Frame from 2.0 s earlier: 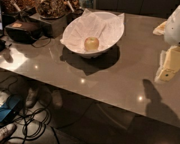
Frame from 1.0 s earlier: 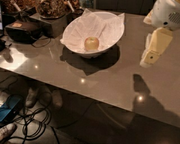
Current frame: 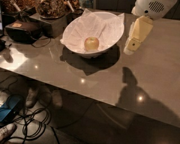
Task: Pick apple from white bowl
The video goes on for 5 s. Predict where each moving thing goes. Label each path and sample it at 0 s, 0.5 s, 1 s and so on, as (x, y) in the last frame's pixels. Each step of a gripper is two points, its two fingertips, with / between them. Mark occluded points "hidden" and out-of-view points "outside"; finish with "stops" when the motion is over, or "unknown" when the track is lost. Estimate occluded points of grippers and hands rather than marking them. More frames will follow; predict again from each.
robot gripper: (127, 53)/(132, 12) (119, 48)/(126, 10) (111, 42)/(119, 8) (107, 42)/(116, 9) (100, 42)/(110, 11) (94, 42)/(104, 13) (91, 44)/(101, 15) (90, 44)/(99, 17) (89, 45)/(98, 18) (88, 46)/(98, 20) (87, 48)/(96, 22)

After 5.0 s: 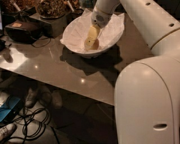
yellow-red apple: (92, 44) (92, 44) (92, 44) (92, 44) (92, 44) (92, 44) (91, 45) (91, 45) (90, 45) (88, 42) (86, 39)
robot gripper: (87, 48)/(96, 22) (87, 49)/(97, 24) (87, 50)/(97, 24) (87, 51)/(95, 29) (87, 52)/(94, 34) (88, 52)/(93, 38) (88, 51)/(92, 41) (88, 51)/(92, 41) (87, 51)/(91, 41) (85, 48)/(89, 38) (82, 46)/(87, 36)

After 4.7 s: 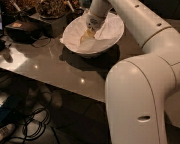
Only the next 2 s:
yellow-red apple: (87, 41) (86, 39) (83, 35) (80, 30) (76, 24)
robot gripper: (84, 48)/(88, 37) (81, 45)/(86, 35) (79, 42)/(84, 31) (76, 37)/(81, 26) (71, 31)/(77, 19)

